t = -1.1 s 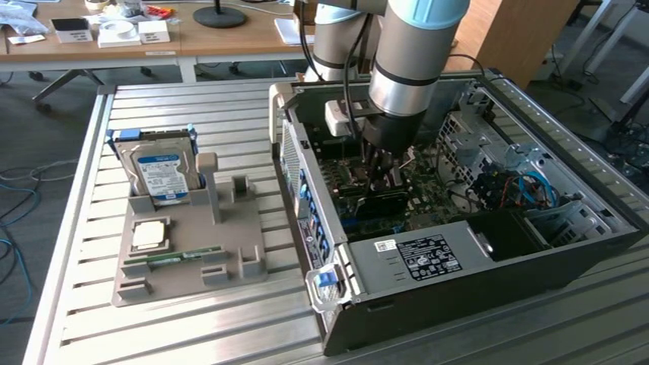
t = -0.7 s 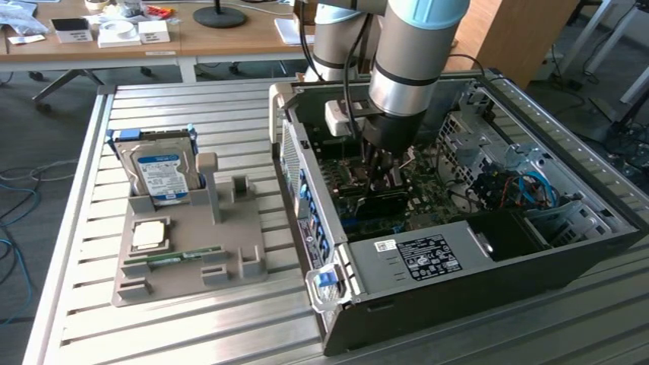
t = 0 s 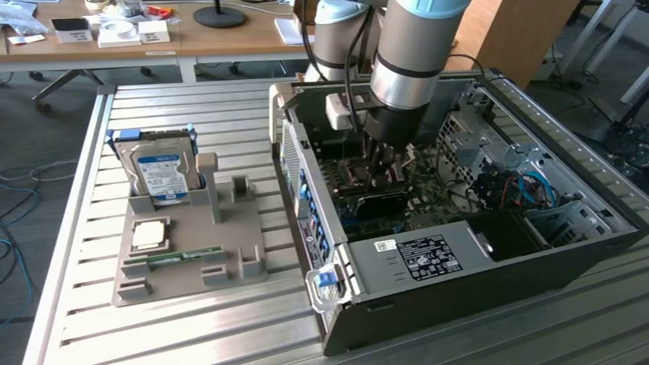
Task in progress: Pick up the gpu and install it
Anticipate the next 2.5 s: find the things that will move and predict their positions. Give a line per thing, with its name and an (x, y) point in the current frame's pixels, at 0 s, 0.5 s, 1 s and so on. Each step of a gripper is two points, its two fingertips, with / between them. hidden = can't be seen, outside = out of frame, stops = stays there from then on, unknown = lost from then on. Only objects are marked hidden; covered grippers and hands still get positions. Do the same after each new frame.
gripper: (372, 189)/(372, 189) (373, 186)/(373, 187) (374, 182)/(374, 182) (376, 177)/(376, 177) (377, 175)/(377, 175) (378, 171)/(378, 172)

